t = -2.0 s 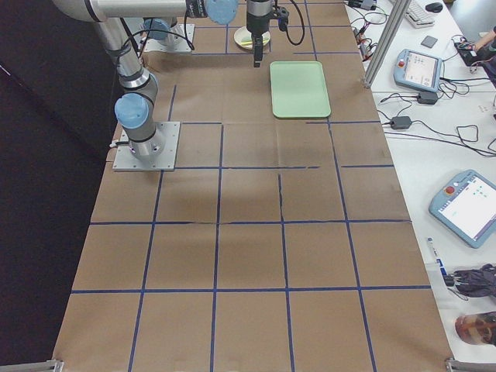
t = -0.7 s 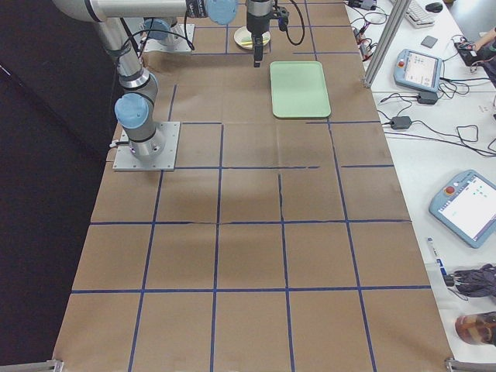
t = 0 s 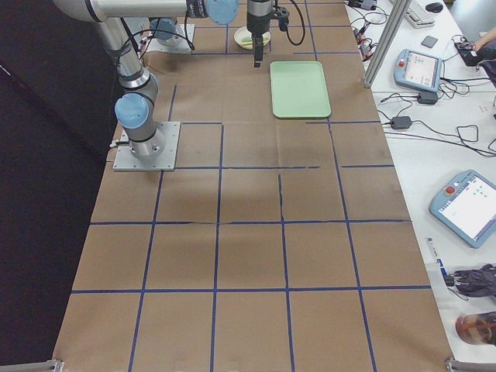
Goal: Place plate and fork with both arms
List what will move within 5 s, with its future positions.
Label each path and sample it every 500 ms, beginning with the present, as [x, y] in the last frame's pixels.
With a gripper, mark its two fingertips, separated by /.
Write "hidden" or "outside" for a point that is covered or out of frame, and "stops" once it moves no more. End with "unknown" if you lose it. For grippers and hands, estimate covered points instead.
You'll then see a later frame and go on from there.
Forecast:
round white plate: [252, 37] [252, 37] [252, 37] [252, 38] [252, 39] [255, 41] [265, 46] [277, 54] [289, 67] [301, 79] [301, 80]
yellow fork: [254, 42] [254, 42] [254, 42] [254, 43] [255, 44] [257, 45] [268, 51] [279, 61] [291, 73] [304, 86] [304, 86]
pale green spoon: [255, 38] [255, 38] [255, 38] [255, 39] [256, 40] [258, 41] [269, 47] [280, 56] [292, 69] [304, 81] [304, 82]
robot's left gripper: [253, 4]/[252, 13] [253, 11]/[253, 19] [257, 18]/[256, 26] [254, 24]/[254, 29] [251, 29]/[251, 29] [256, 29]/[256, 30] [263, 34]/[263, 34] [278, 45]/[278, 45] [294, 61]/[294, 61] [298, 68]/[298, 68] [297, 68]/[298, 68]

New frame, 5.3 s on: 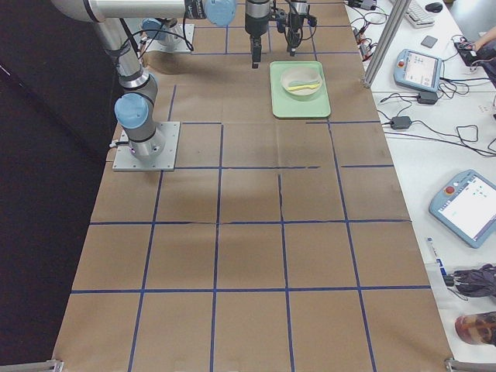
robot's left gripper: [291, 54]/[293, 58] [268, 8]/[270, 17] outside outside outside stops
robot's right gripper: [254, 52]/[255, 68] [257, 51]/[258, 66] [276, 45]/[277, 60] [293, 36]/[295, 50] [297, 44]/[298, 57] [304, 62]/[305, 74] [304, 75]/[304, 82] [302, 81]/[302, 87] [300, 84]/[301, 89] stops

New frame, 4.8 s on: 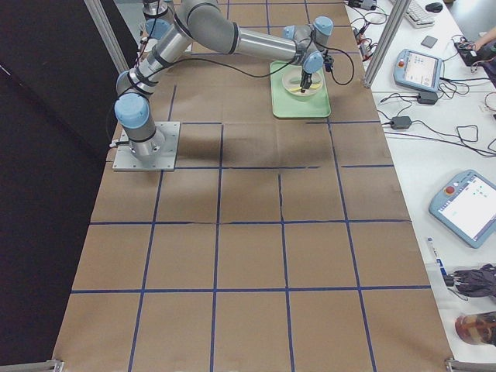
yellow fork: [305, 88] [305, 88] [305, 88] [305, 83] [305, 77] [306, 84] [307, 95] [308, 101] [308, 105] [308, 110] [308, 112]
robot's right gripper: [302, 86]/[303, 92] [303, 86]/[303, 91] [303, 87]/[303, 91] [303, 88]/[303, 89] [304, 80]/[304, 82] [304, 79]/[304, 81] [305, 96]/[306, 97] [306, 108]/[306, 110] [306, 108]/[306, 110] [306, 102]/[308, 111] [305, 84]/[309, 99]

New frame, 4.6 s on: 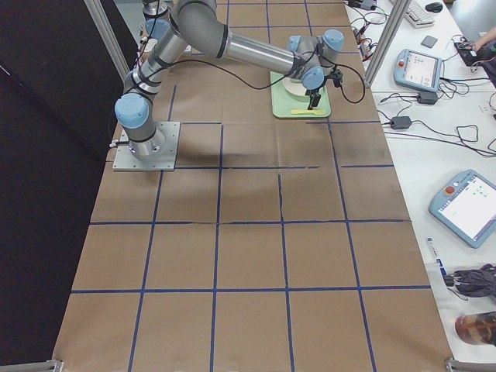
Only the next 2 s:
robot's right gripper: [307, 97]/[309, 109] [303, 79]/[307, 94] [288, 65]/[293, 80] [266, 60]/[269, 75] [261, 57]/[264, 72]

